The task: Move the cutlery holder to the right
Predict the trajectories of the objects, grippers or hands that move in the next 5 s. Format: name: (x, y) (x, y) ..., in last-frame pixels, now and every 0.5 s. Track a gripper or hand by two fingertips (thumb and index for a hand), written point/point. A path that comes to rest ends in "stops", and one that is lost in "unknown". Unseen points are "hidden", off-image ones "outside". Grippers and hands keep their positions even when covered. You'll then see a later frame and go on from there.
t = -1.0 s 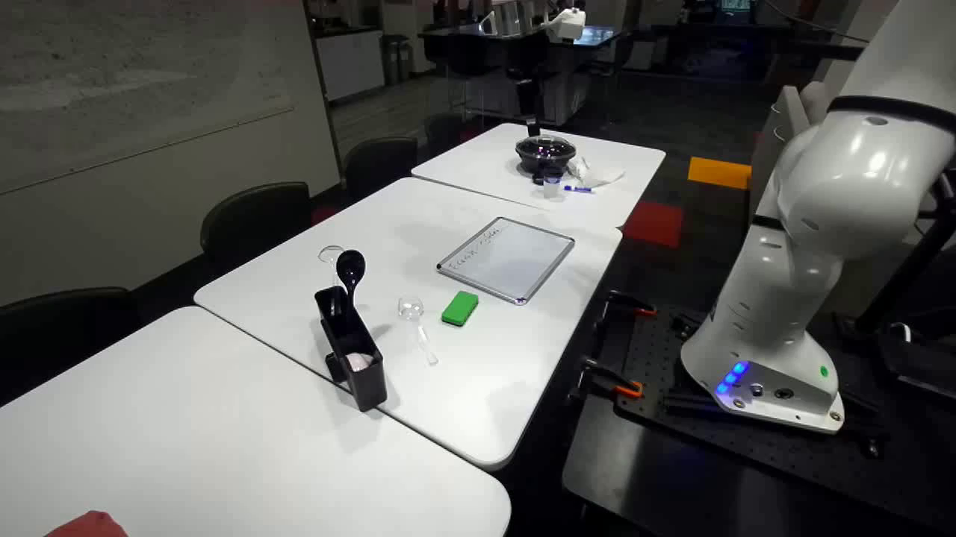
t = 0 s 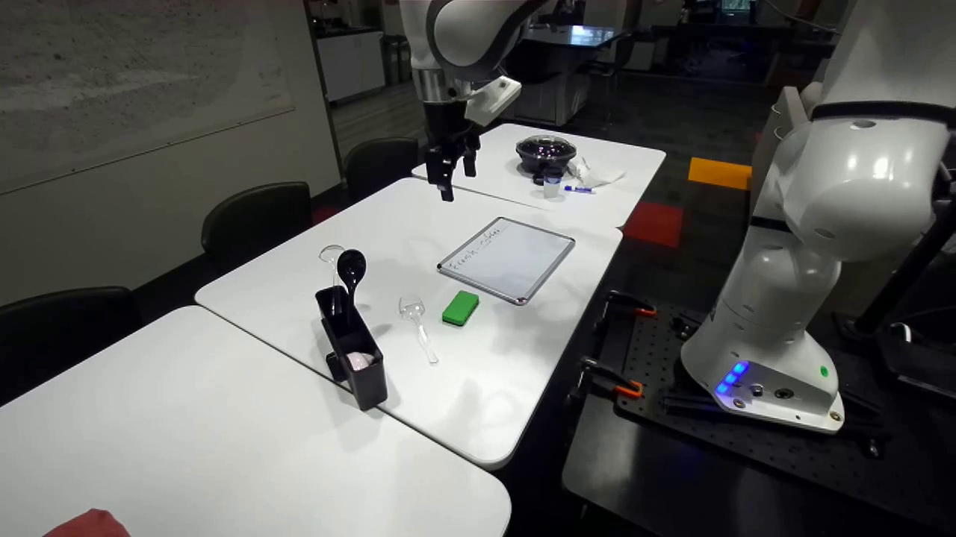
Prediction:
black cutlery holder: (351, 351) (351, 351) (351, 351) (351, 351) (351, 351) (351, 351) (351, 351) (351, 351) (347, 343) (358, 284) (377, 257)
human hand: outside outside outside outside outside outside outside outside (929, 107)/(910, 118) (890, 92)/(884, 102) outside
gripper: (469, 176)/(449, 198) (447, 233)/(420, 257) (446, 237)/(417, 260) (408, 281)/(372, 301) (392, 296)/(354, 312) (389, 307)/(350, 322) (376, 322)/(354, 331) (362, 332)/(360, 333) (359, 327)/(357, 327) (370, 272)/(367, 273) (400, 218)/(398, 218)

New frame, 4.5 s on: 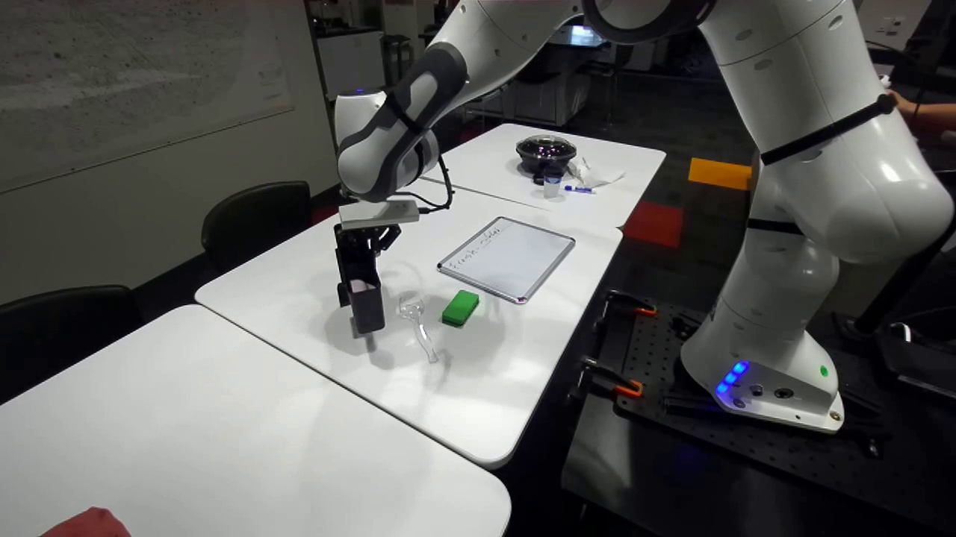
black cutlery holder: (358, 280) (378, 255) (398, 230) (415, 210) (430, 203) (440, 206) (444, 215) (439, 220) stops
human hand: (887, 91)/(883, 101) outside outside outside (913, 137)/(901, 148) (916, 147)/(904, 160) (921, 158)/(909, 174) (920, 162)/(910, 180) (923, 157)/(913, 176) outside outside
gripper: (371, 268)/(369, 268) (402, 216)/(400, 216) (431, 200)/(429, 200) (429, 201)/(428, 201) (439, 196)/(438, 195) (454, 197)/(453, 197) (452, 209)/(451, 208) (448, 216)/(447, 216) (446, 218)/(440, 214) (446, 205)/(429, 194) (445, 175)/(421, 162)

